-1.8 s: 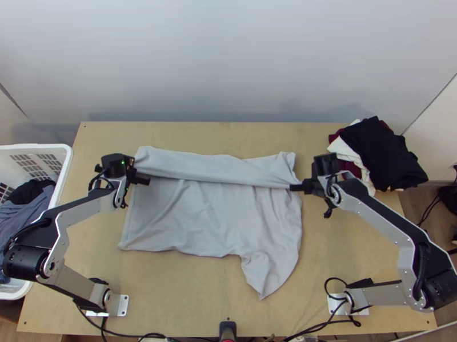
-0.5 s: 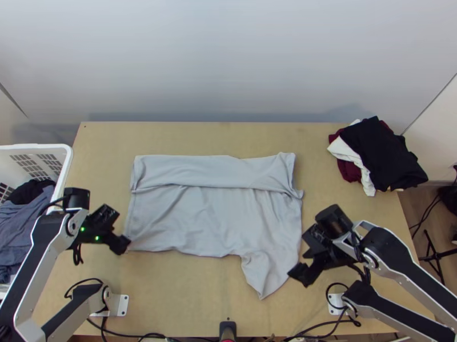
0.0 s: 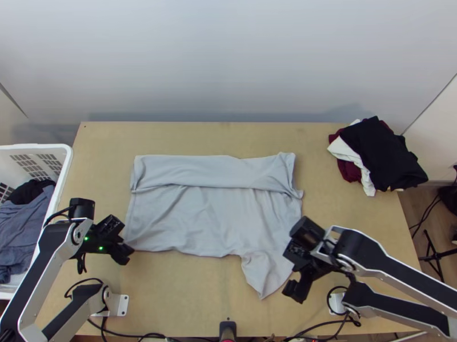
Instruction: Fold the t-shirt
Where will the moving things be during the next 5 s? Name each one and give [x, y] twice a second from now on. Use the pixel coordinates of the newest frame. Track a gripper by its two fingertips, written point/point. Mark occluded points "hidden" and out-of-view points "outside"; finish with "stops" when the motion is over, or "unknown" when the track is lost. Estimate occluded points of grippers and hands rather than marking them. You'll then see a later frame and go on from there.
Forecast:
light gray t-shirt: [218, 210] [218, 210] [218, 210] [218, 209] [217, 201] [214, 188] [217, 184] stops
robot's left gripper: [124, 241]/[136, 253] [136, 244]/[136, 244] [137, 239]/[137, 239] [134, 233]/[134, 233] [123, 205]/[123, 205] [118, 165]/[118, 165] [132, 163]/[132, 163] [121, 167]/[143, 171] [122, 172]/[142, 174] [135, 176]/[151, 173] [154, 176]/[154, 176]
robot's right gripper: [281, 294]/[293, 269] [263, 296]/[274, 271] [253, 308]/[262, 282] [255, 282]/[255, 280] [259, 222]/[259, 222] [282, 165]/[282, 165] [286, 144]/[286, 144] [280, 150]/[297, 131] [304, 129]/[333, 108] [317, 135]/[352, 114] [320, 142]/[355, 122]

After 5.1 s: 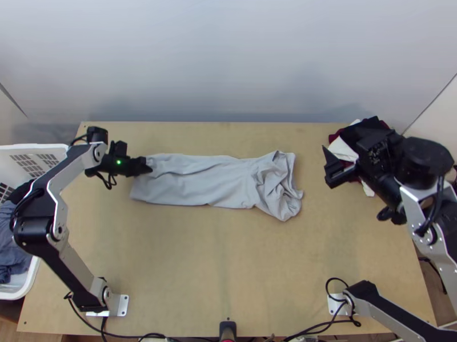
light gray t-shirt: [218, 182] [230, 179] [245, 180] [257, 181] stops
robot's left gripper: [154, 172]/[155, 172] [178, 155]/[179, 155] [233, 156]/[234, 156] [277, 168]/[278, 168] [286, 164]/[306, 172] [247, 160]/[267, 168] [264, 171]/[264, 171] [278, 178]/[278, 178] [293, 197]/[293, 197] [247, 152]/[266, 160] [214, 140]/[234, 149]
robot's right gripper: [321, 146]/[356, 127] [323, 165]/[358, 151] [331, 181]/[366, 170] [331, 191]/[365, 182] [328, 199]/[360, 191] [311, 208]/[338, 202] [310, 206]/[336, 200] [312, 209]/[339, 202] [311, 214]/[337, 208] [295, 208]/[315, 209] [277, 191]/[294, 198]

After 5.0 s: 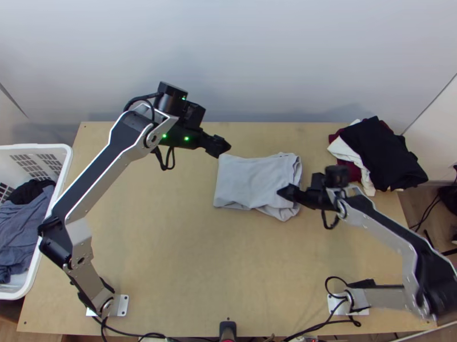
light gray t-shirt: [258, 184] [257, 181] [280, 153] [337, 128] [390, 112] [391, 128] [393, 144] [395, 151] stops
robot's left gripper: [214, 140]/[234, 149] [191, 130]/[212, 139] [173, 133]/[195, 140] [150, 148]/[172, 154] [147, 157]/[169, 163] [147, 161]/[169, 168] [146, 169]/[167, 175] [114, 172]/[138, 175] [75, 191]/[103, 192] [79, 203]/[108, 203] [95, 204]/[121, 207]
robot's right gripper: [277, 191]/[294, 198] [271, 189]/[282, 191] [283, 156]/[286, 157] [343, 92]/[346, 93] [405, 105]/[408, 106] [414, 147]/[417, 148] [403, 160]/[428, 170] [397, 162]/[432, 170] [367, 196]/[403, 197] [340, 206]/[371, 201] [321, 213]/[349, 206]

